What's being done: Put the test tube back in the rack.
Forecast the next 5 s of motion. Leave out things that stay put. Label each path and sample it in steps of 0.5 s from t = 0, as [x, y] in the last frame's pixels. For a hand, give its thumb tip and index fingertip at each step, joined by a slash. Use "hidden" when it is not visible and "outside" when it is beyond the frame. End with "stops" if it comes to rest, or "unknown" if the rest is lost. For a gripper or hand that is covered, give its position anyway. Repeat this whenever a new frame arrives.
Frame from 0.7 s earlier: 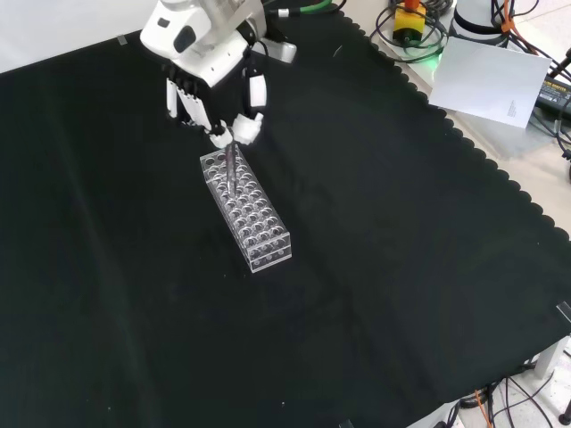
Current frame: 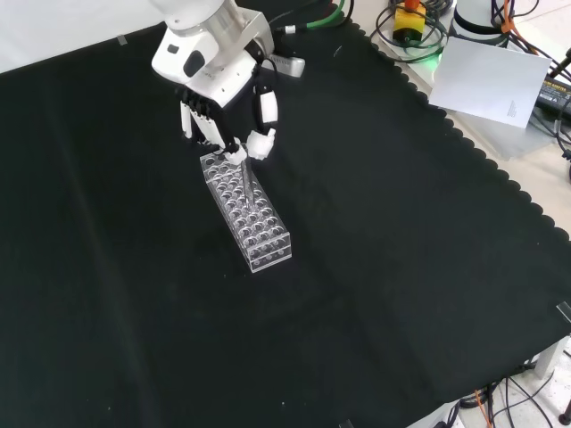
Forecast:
clear test tube: [248, 182] [246, 192] [243, 198] [239, 200] [238, 201] [238, 203] [241, 204] [244, 205] [244, 209] [243, 213] [242, 216]
white five-fingered robot hand: [252, 152]/[240, 160] [249, 165]/[238, 172] [245, 173]/[235, 180] [241, 175]/[230, 182] [238, 176]/[228, 184] [239, 178]/[228, 186] [241, 179]/[230, 186] [244, 180]/[233, 186] [244, 182]/[234, 189] [243, 186]/[233, 193] [241, 191]/[231, 198]

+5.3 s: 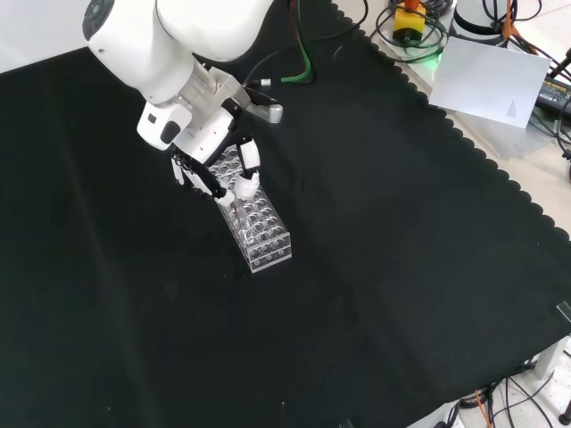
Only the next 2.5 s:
white five-fingered robot hand: [240, 193]/[230, 201] [241, 198]/[232, 205] [243, 202]/[233, 210] [245, 205]/[235, 213] [252, 203]/[234, 218] [257, 200]/[227, 223]

